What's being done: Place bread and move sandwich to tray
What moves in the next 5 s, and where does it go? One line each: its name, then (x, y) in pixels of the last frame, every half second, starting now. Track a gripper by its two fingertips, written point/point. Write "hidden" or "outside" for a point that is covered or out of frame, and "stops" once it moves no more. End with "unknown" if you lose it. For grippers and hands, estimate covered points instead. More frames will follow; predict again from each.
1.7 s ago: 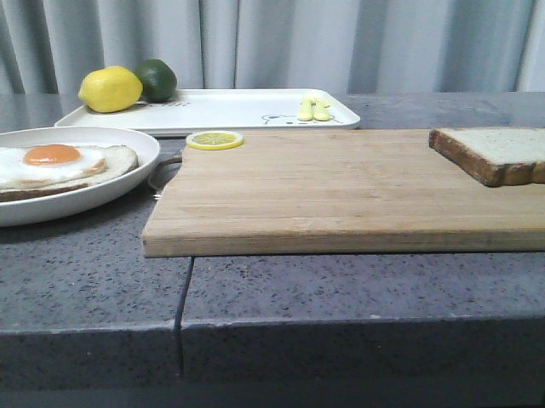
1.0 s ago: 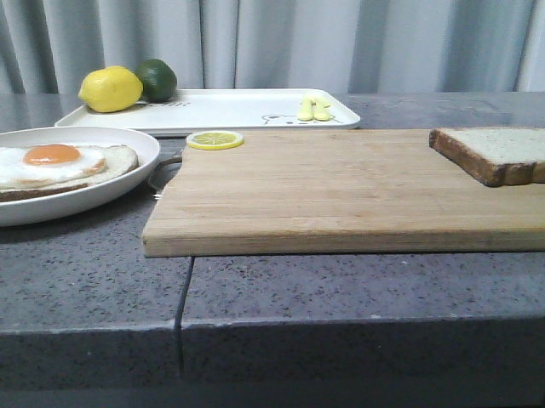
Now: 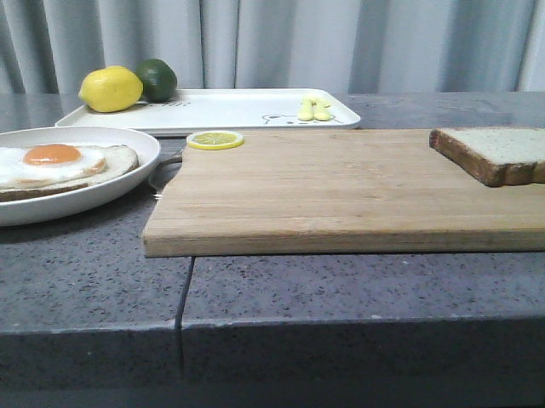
plain bread slice: (506, 156) (506, 156) (506, 156) (503, 155) (496, 154) (476, 56) (329, 6) (117, 2) (48, 81) (42, 127) (44, 137)
robot's right gripper: outside outside outside outside outside outside outside outside (78, 37)/(91, 52) (90, 111)/(103, 123) (83, 97)/(125, 138)

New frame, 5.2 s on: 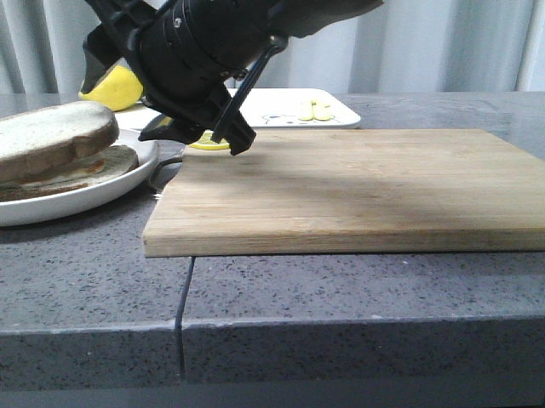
robot's right gripper: (90, 97)/(133, 139) outside outside outside outside stops

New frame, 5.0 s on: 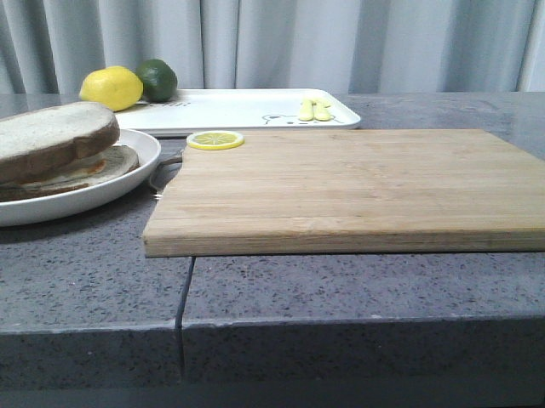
plain bread slice: (43, 141) (43, 141) (43, 141) (43, 141) (43, 141) (46, 115) (52, 46) (73, 1) (135, 13) (189, 43) (194, 69)
round white plate: (49, 176) (49, 176) (49, 176) (49, 176) (50, 175) (53, 150) (64, 79) (88, 22) (145, 32) (197, 68) (200, 91)
fried egg: (48, 165) (48, 165) (48, 165) (48, 165) (48, 164) (51, 140) (62, 68) (87, 10) (143, 22) (193, 59) (197, 83)
egg-topped bread slice: (55, 175) (55, 175) (55, 175) (55, 175) (56, 174) (59, 150) (69, 78) (93, 18) (149, 28) (200, 65) (204, 89)
robot's left gripper: outside outside outside outside outside outside outside outside (80, 32)/(81, 30) (138, 72)/(139, 71) (149, 96)/(150, 95)

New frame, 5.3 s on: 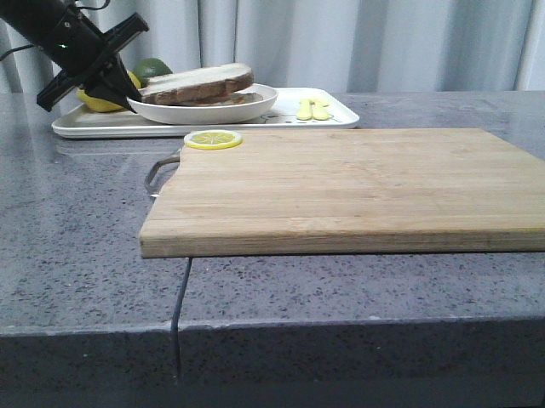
robot's left gripper: (150, 114)/(151, 113) (149, 112)/(150, 111) (148, 115)/(149, 114) (142, 121)/(156, 109) (102, 85)/(122, 74) outside outside outside outside outside outside

